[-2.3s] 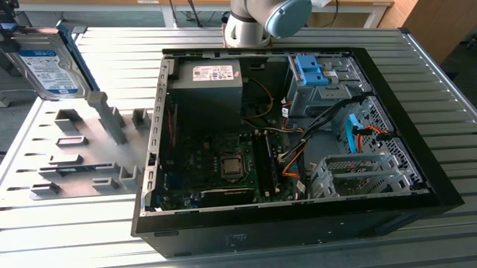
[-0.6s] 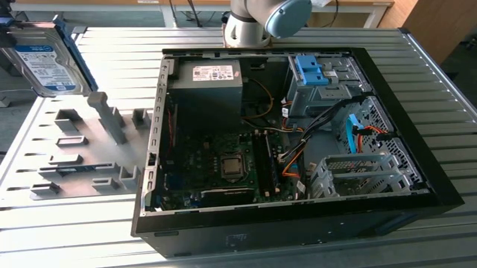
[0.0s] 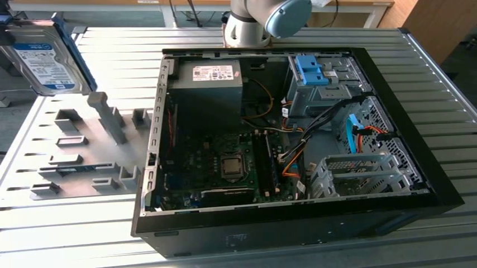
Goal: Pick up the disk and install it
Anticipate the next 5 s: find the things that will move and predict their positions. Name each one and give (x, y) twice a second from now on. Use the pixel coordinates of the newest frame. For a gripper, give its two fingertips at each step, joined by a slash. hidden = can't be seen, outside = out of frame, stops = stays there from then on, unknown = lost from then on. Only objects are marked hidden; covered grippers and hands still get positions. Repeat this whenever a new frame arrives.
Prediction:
hard disk in blue caddy: (48, 57) (47, 56) (46, 54) (44, 51) (42, 49) (41, 46) (39, 43) (37, 41) (35, 38) (34, 34) (32, 31)
gripper: (20, 36)/(13, 45) (19, 34)/(11, 43) (17, 32)/(10, 41) (15, 29)/(7, 38) (13, 26)/(5, 35) (11, 22)/(2, 32) (8, 19)/outside (6, 16)/outside (3, 13)/outside (1, 9)/outside outside

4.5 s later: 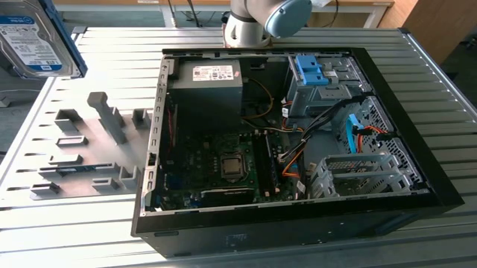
hard disk in blue caddy: (34, 34) (32, 31) (30, 28) (28, 25) (25, 22) (23, 18) (21, 15) (19, 10) (17, 7) stops
gripper: (1, 9)/outside outside outside outside outside outside outside outside outside stops

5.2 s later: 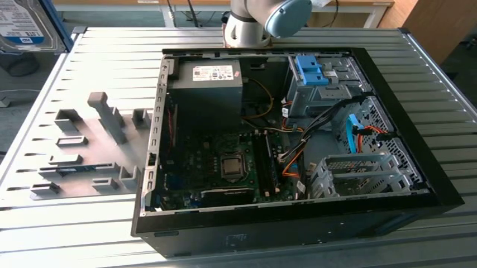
hard disk in blue caddy: (16, 5) (20, 5) (21, 6) (22, 7) (21, 11) (20, 14) (22, 14) (24, 14) (26, 14) (29, 14) (31, 14)

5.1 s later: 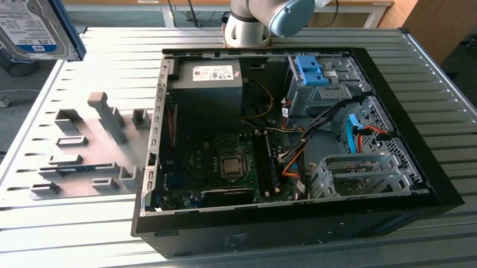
hard disk in blue caddy: (31, 14) (33, 14) (36, 14) (39, 14) (41, 14) (43, 14) (44, 14) (45, 14) (49, 14) (54, 14) (58, 14)

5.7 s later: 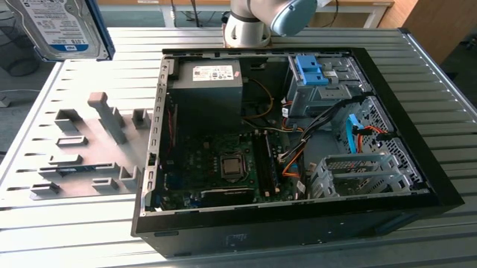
hard disk in blue caddy: (64, 14) (68, 14) (72, 14) (76, 14) (80, 14) (85, 14) (89, 14) (94, 13) (99, 13) (104, 13) (109, 13)

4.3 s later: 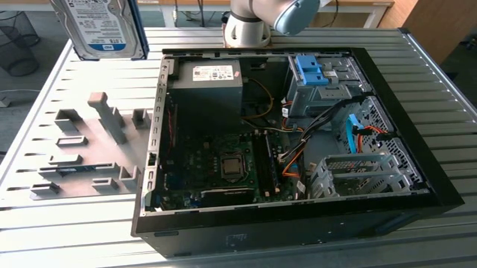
hard disk in blue caddy: (102, 13) (107, 13) (112, 13) (116, 13) (122, 13) (128, 13) (136, 13) (142, 13) (147, 13) (152, 13) (157, 13)

